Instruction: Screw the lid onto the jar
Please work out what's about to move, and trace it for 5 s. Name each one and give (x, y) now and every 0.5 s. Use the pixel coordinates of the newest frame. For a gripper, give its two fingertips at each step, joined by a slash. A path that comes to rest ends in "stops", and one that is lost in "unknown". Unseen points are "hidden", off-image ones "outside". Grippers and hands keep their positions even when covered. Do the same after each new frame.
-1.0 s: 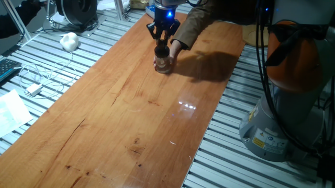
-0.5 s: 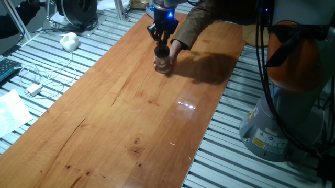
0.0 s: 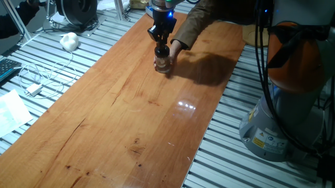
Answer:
gripper: (159, 45)/(164, 43) (160, 45)/(164, 43) (159, 44)/(164, 42) (159, 45)/(164, 42) (159, 45)/(164, 42) (159, 45)/(163, 43) (159, 45)/(164, 42) (157, 46)/(165, 41) (154, 43)/(165, 37) (149, 41)/(161, 34) (146, 34)/(151, 31)

